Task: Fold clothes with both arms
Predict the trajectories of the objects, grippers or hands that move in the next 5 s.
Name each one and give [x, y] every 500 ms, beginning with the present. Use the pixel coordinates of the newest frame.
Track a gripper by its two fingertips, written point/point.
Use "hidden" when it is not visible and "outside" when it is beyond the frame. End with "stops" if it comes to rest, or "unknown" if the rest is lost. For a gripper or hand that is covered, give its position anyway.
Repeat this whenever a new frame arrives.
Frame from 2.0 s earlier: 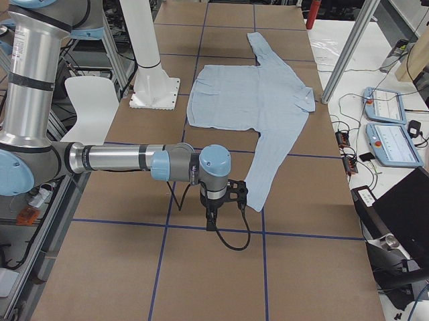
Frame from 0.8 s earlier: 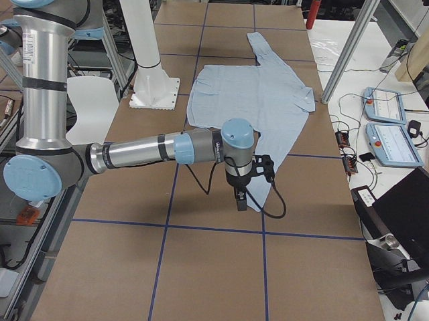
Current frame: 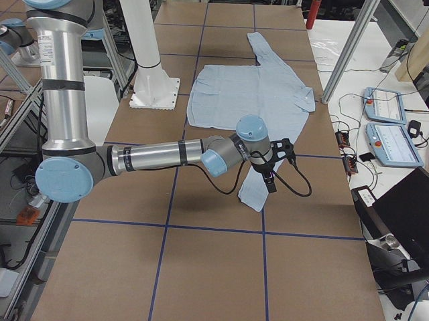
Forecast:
light blue shirt: [255, 106] [255, 106] [255, 106] [255, 106] [255, 106] [255, 106] [255, 104] [255, 101] [254, 99] [253, 97] [253, 96]
robot's right gripper: [266, 170]/[272, 190] [264, 176]/[264, 194] [251, 185]/[249, 200] [245, 190]/[243, 204] [244, 194]/[242, 206] [245, 196]/[244, 198] [257, 167]/[257, 167] [280, 117]/[280, 118] [278, 87]/[279, 87] [273, 68]/[273, 68] [263, 62]/[264, 64]

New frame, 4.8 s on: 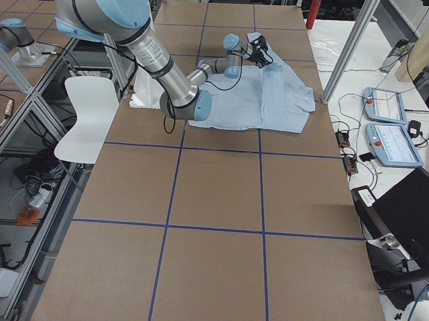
robot's left gripper: outside outside outside outside [257, 0]/[254, 5] [253, 15]/[252, 19] [251, 25]/[250, 28] [249, 30]/[248, 33] [249, 31]/[248, 34] stops
robot's right gripper: [268, 63]/[268, 64] [261, 61]/[263, 67] [273, 65]/[275, 76] [288, 84]/[292, 95] [297, 112]/[304, 126] [297, 125]/[305, 141] [296, 128]/[303, 144] [293, 129]/[301, 145] [291, 131]/[298, 147] stops

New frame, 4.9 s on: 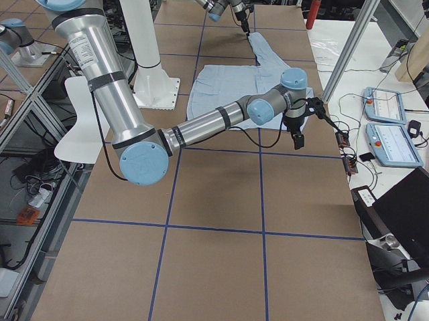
robot's left gripper: [249, 34]/[248, 37] [249, 35]/[248, 37] [249, 36]/[249, 36] [254, 35]/[254, 35] [269, 40]/[269, 40] [277, 56]/[277, 56] [271, 75]/[271, 75] [250, 96]/[250, 96] [247, 95]/[245, 98] [254, 81]/[249, 83] [255, 64]/[247, 66]
robot's right gripper: [290, 132]/[297, 148] [290, 132]/[297, 148] [290, 132]/[297, 148] [290, 132]/[297, 148] [289, 133]/[296, 150] [288, 135]/[295, 151] [288, 136]/[294, 153] [287, 138]/[293, 155] [286, 139]/[292, 156] [284, 142]/[288, 159] [275, 136]/[275, 153]

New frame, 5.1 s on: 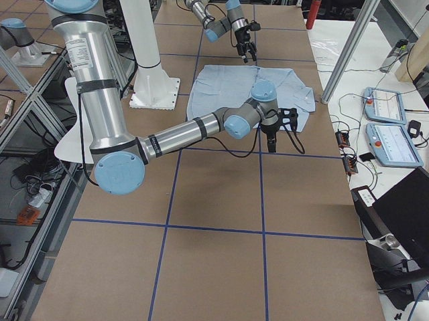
robot's left gripper: [255, 62]/[247, 64] [250, 51]/[244, 55] [235, 55]/[231, 60] [216, 64]/[213, 69] [205, 65]/[203, 71] [206, 66]/[205, 72] [209, 65]/[208, 71] stops
robot's right gripper: [273, 133]/[273, 151] [250, 112]/[251, 127] [225, 114]/[224, 128] [210, 120]/[207, 134] [208, 118]/[205, 132] stops

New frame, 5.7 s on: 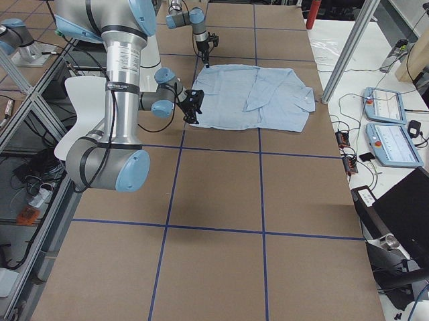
robot's left gripper: [208, 69]/[208, 69] [209, 68]/[209, 68] [209, 68]/[209, 68] [209, 68]/[209, 68] [210, 68]/[210, 68] [210, 68]/[210, 68] [210, 64]/[209, 64] [202, 44]/[202, 44] [203, 32]/[203, 32] [222, 39]/[222, 39] [247, 46]/[247, 46]
robot's right gripper: [201, 114]/[198, 124] [202, 114]/[199, 122] [200, 119]/[198, 127] [197, 121]/[195, 127] [195, 122]/[194, 127] [194, 125]/[194, 125] [193, 116]/[193, 116] [178, 92]/[178, 92] [178, 81]/[178, 81] [198, 80]/[198, 80] [229, 86]/[229, 86]

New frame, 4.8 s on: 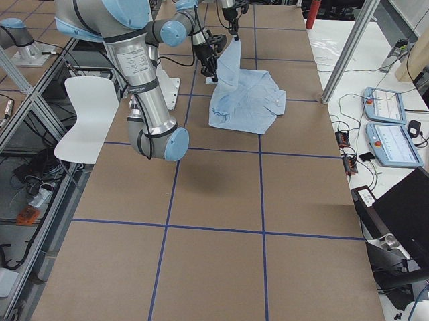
light blue shirt: [245, 96] [247, 99] [248, 101] [249, 102] [249, 102] [249, 102] [249, 102] [249, 99] [249, 95] [255, 89] [263, 83]
robot's left gripper: [236, 41]/[236, 41] [261, 56]/[261, 56] [272, 68]/[272, 68] [272, 70]/[272, 70] [263, 60]/[260, 65] [249, 61]/[244, 67] [241, 67]/[236, 72] [235, 69]/[234, 71] [239, 64]/[239, 64] [262, 52]/[262, 52] [284, 57]/[284, 57]
robot's right gripper: [215, 82]/[215, 82] [244, 95]/[244, 95] [256, 116]/[256, 116] [258, 126]/[258, 126] [258, 112]/[255, 122] [256, 108]/[253, 120] [255, 108]/[252, 120] [255, 108]/[252, 120] [254, 107]/[250, 119] [249, 101]/[245, 113] [246, 96]/[242, 108]

